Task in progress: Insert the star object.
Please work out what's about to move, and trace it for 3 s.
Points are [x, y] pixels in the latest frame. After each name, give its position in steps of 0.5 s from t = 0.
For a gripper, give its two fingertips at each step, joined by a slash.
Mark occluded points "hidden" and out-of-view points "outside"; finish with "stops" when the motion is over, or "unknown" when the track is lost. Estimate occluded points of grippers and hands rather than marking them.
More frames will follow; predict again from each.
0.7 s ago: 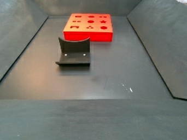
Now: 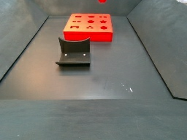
red star-shaped peg: [102, 1] [102, 6] [102, 9] [103, 11] [105, 13] [105, 15] [105, 18]
robot gripper: outside [98, 2]/[106, 2] [99, 7]/[106, 7] [100, 10]/[107, 10] [102, 12]/[109, 13] [102, 15]/[109, 15] [102, 18]/[109, 18]

